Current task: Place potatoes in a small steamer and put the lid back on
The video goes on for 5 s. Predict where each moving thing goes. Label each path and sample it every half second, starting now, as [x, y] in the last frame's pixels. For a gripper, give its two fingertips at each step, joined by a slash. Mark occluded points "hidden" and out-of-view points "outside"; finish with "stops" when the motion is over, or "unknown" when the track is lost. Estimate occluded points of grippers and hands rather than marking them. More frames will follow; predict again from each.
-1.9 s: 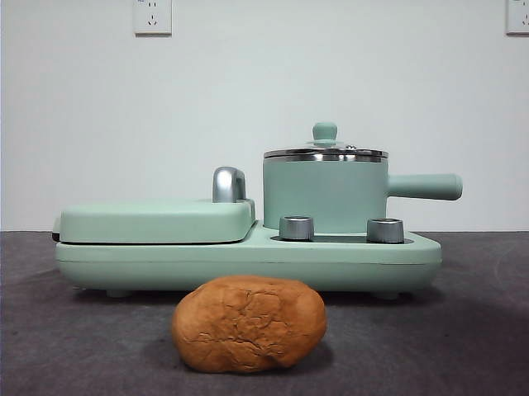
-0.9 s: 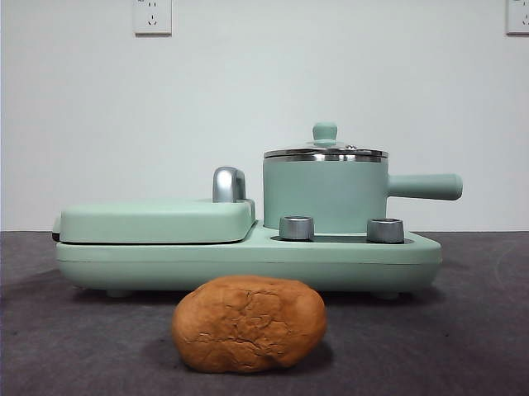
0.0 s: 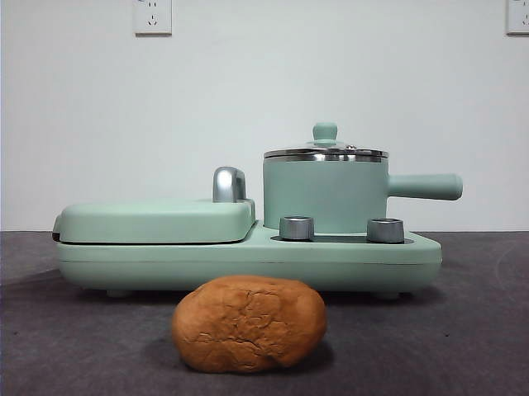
left gripper: outside [50, 21]/[55, 10] [54, 16]/[67, 2] [103, 21]/[126, 9] [193, 41]/[220, 28] [252, 75]/[280, 65] [288, 112]/[316, 103] [310, 124]/[340, 116] [312, 136]/[344, 131] [320, 139]/[343, 136] [326, 138]/[341, 135]

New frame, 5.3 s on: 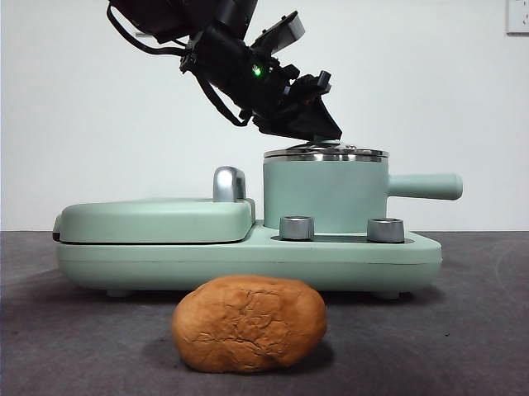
glass pot lid with green knob: [326, 147] [308, 104] [250, 65] [177, 39] [137, 17] [136, 17] [136, 16] [136, 16] [136, 16] [137, 14] [138, 12]
brown potato: [249, 324] [249, 324] [249, 324] [249, 324] [249, 324] [249, 324] [249, 324] [260, 327] [326, 225] [369, 68] [343, 62]
left gripper: [326, 138]/[341, 135] [307, 91]/[323, 87] [249, 45]/[266, 40] [189, 18]/[206, 14] outside outside outside outside outside outside outside
right gripper: outside outside outside outside [424, 67]/[442, 78] [315, 190]/[333, 186] [267, 283]/[288, 265] [261, 334]/[278, 310] [328, 227]/[348, 214] [363, 63]/[393, 64] [336, 58]/[366, 61]

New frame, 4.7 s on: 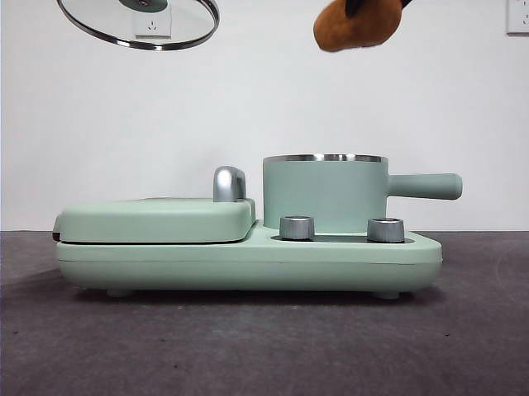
glass pot lid with green knob: [138, 12] [138, 12] [130, 14] [130, 14] [130, 14] [153, 7] [210, 16] [266, 64] [298, 111] [309, 121] [319, 125]
brown potato: [358, 22] [330, 97] hidden hidden hidden hidden hidden hidden hidden hidden hidden
left gripper: outside outside outside outside outside outside outside [264, 49]/[281, 42] [295, 97]/[312, 91] [305, 111]/[321, 105] [317, 115]/[333, 110]
right gripper: [350, 16]/[381, 20] [322, 95]/[352, 97] [315, 172]/[335, 172] [310, 163]/[340, 167] [353, 79]/[393, 89] [428, 67]/[468, 77] [489, 34]/[527, 43] [518, 28]/[527, 38] [525, 34]/[527, 44] outside outside

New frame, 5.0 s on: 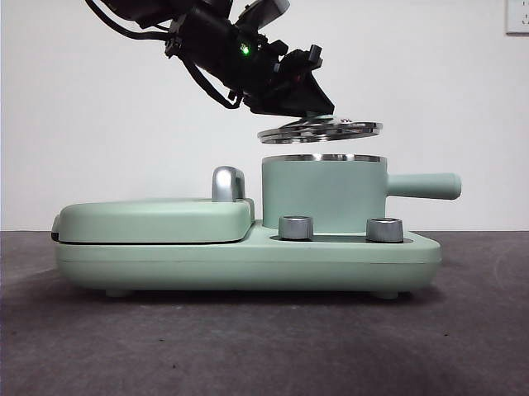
glass pot lid with green knob: [320, 125] [319, 134] [319, 141] [322, 143] [327, 146] stops
left gripper: [317, 115]/[333, 111] [317, 124]/[333, 120] [319, 133]/[334, 129] [322, 134]/[338, 131] [325, 138]/[343, 135] [314, 139]/[345, 136] [299, 107]/[334, 92] [233, 100]/[268, 74] [158, 91]/[195, 60] [63, 73]/[102, 38] [0, 49]/[40, 12]

